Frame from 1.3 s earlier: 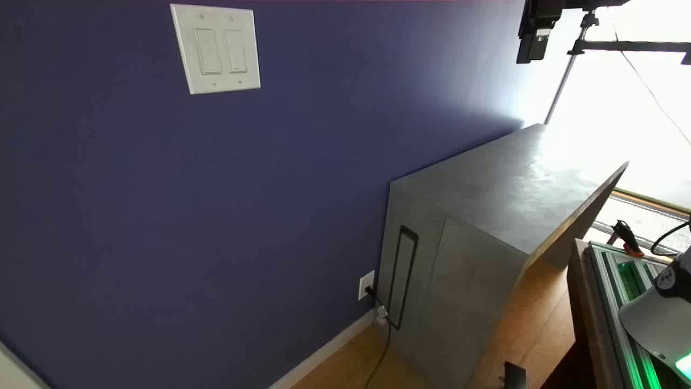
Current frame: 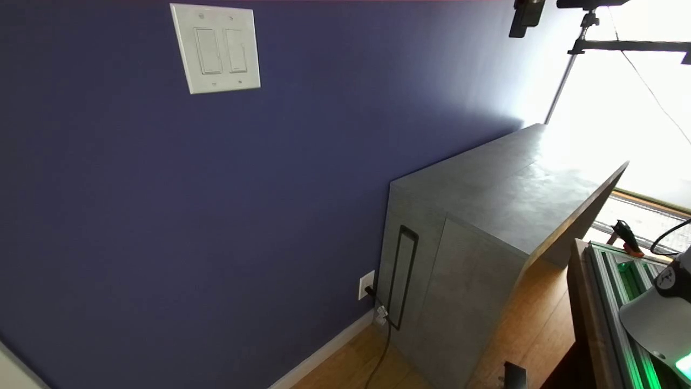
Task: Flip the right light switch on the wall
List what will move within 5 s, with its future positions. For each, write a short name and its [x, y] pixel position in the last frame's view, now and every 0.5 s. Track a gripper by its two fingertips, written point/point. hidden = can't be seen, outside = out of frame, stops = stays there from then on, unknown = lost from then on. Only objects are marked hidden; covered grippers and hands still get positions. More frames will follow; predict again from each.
gripper: [516, 36]/[526, 28] [499, 23]/[499, 9] [427, 6]/outside [347, 24]/[347, 24] [318, 40]/[318, 40] [314, 37]/[313, 37] [281, 43]/[281, 43] [253, 55]/[252, 55] [242, 64]/[242, 64] stops

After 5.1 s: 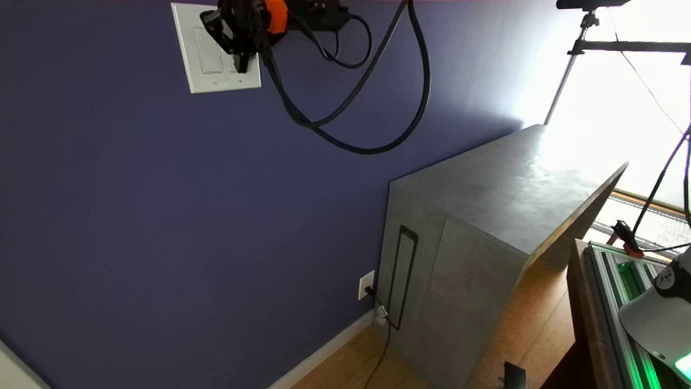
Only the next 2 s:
gripper: [238, 66]/[237, 66] [241, 69]/[240, 69] [247, 52]/[247, 52] [293, 39]/[278, 45] [369, 22]/[355, 25]

